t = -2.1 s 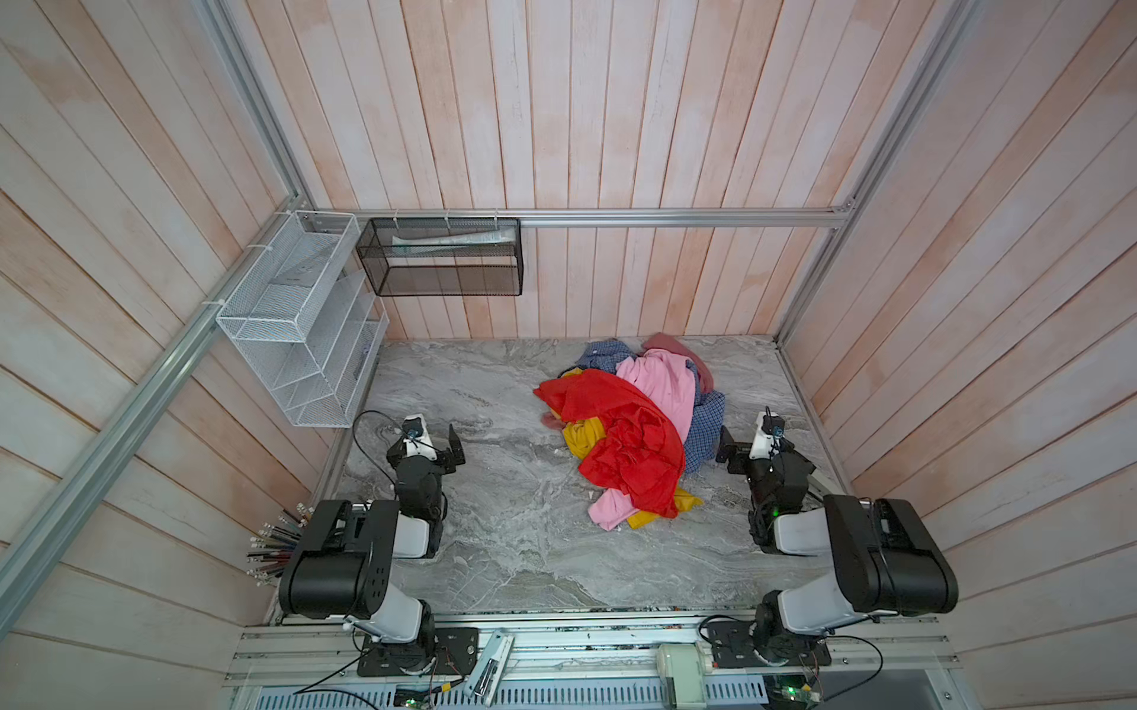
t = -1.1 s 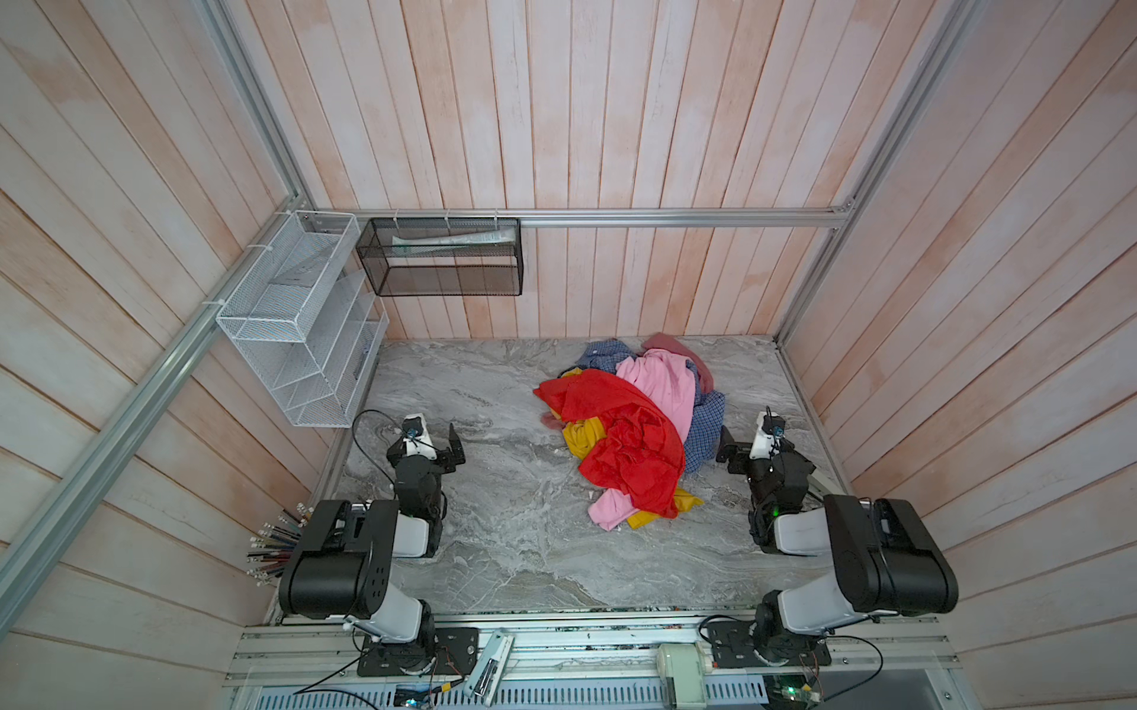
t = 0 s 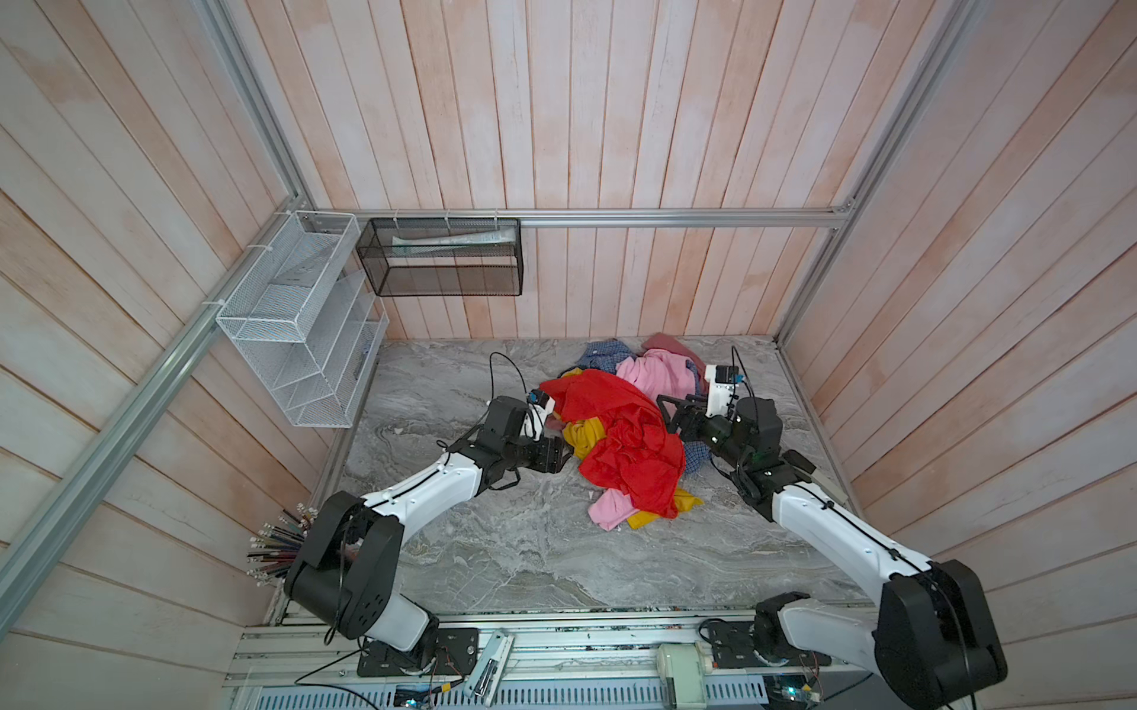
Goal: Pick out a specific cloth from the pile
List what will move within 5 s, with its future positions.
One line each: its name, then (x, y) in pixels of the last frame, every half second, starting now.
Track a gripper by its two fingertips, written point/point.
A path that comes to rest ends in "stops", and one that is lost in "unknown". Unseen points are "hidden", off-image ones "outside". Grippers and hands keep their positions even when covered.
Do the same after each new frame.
yellow cloth: (611, 449) (611, 449) (611, 448) (607, 445) (602, 440) (600, 425) (599, 399) (604, 379) (599, 359) (569, 340) (506, 335)
red cloth: (624, 437) (624, 437) (625, 438) (626, 436) (630, 432) (637, 425) (648, 414) (652, 414) (650, 414) (646, 412) (638, 411)
robot's left gripper: (546, 444)/(573, 451) (573, 441)/(591, 444) (581, 435)/(594, 434) (591, 427)/(593, 427) (608, 397)/(609, 397) (614, 379)/(615, 380) (620, 353)/(621, 353) (614, 326)/(616, 326) (602, 300)/(604, 301) (562, 255)/(564, 256) (485, 215)/(487, 215)
robot's right gripper: (659, 398)/(685, 398) (616, 419)/(637, 414) (607, 426)/(625, 422) (606, 428)/(624, 426) (614, 430)/(632, 431) (626, 425)/(642, 429) (637, 425)/(654, 430) (640, 426)/(658, 433) stops

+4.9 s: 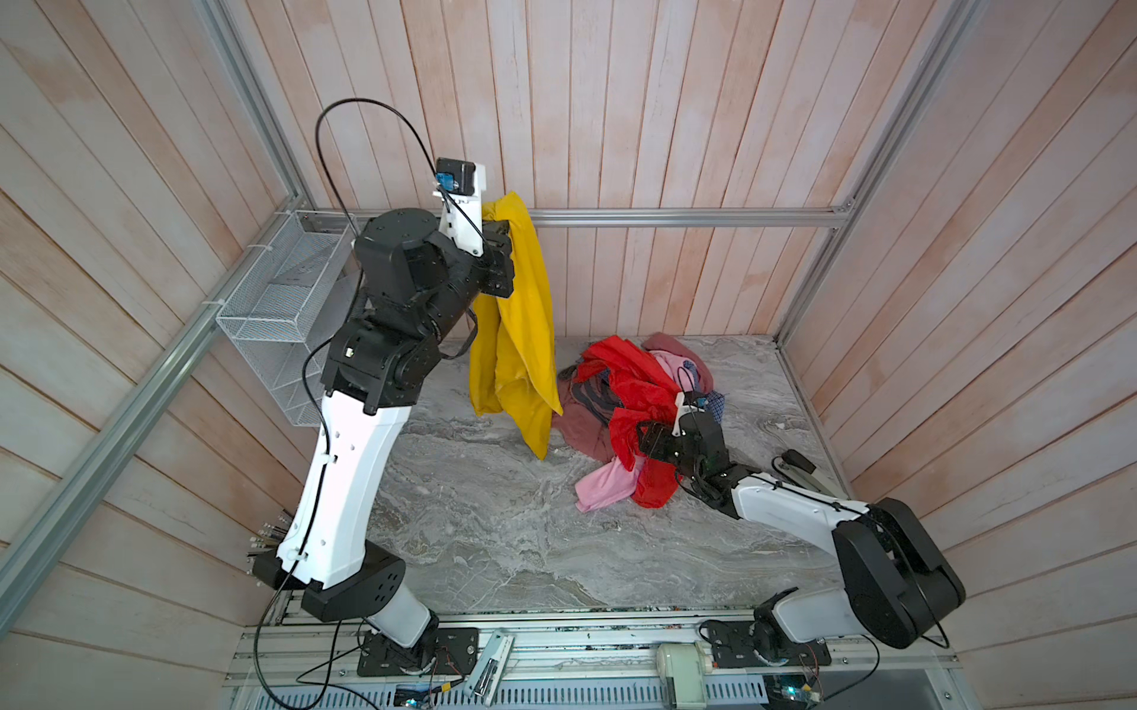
yellow cloth: (515, 332) (480, 344) (464, 385) (473, 409) (482, 423) (485, 433) (481, 437) (483, 444) (485, 439) (480, 442) (467, 436)
robot's left gripper: (504, 224)/(506, 225) (451, 232)/(453, 232) (425, 305)/(427, 305) (462, 348)/(464, 348) (496, 423)/(499, 423) (456, 459)/(476, 452) (444, 400)/(476, 392) (474, 414)/(501, 407) (459, 451)/(485, 440) (473, 423)/(510, 418) (478, 449)/(514, 450)
robot's right gripper: (638, 425)/(663, 432) (636, 414)/(671, 422) (653, 389)/(690, 397) (658, 388)/(695, 396) (657, 389)/(694, 397) (658, 393)/(694, 401) (661, 393)/(699, 400) (662, 392)/(701, 400) (665, 393)/(703, 401) stops

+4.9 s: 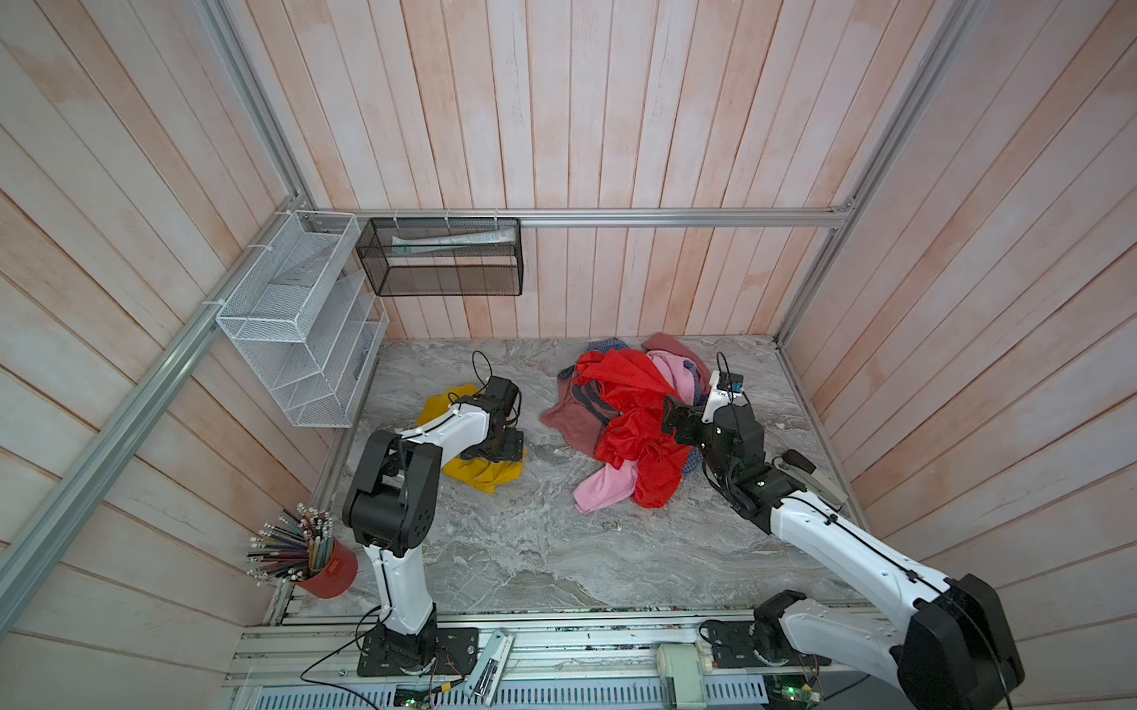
yellow cloth: (469, 440) (458, 417) (449, 389) stops
robot's left gripper: (477, 453)/(514, 455) (481, 430)/(488, 429) (475, 394)/(480, 393) (472, 393)/(492, 388) (463, 391)/(499, 381) (449, 398)/(488, 388) (420, 429)/(463, 416) (402, 446)/(446, 430) (394, 450)/(439, 433) (396, 451)/(441, 439) (408, 436)/(452, 429)
robot's right gripper: (667, 397)/(708, 404) (676, 396)/(718, 404) (678, 396)/(721, 405) (688, 402)/(732, 412) (682, 403)/(725, 408) (715, 409)/(759, 417) (734, 433)/(781, 441) (739, 442)/(785, 449) (726, 437)/(766, 442) (724, 427)/(767, 431) (724, 427)/(767, 432)

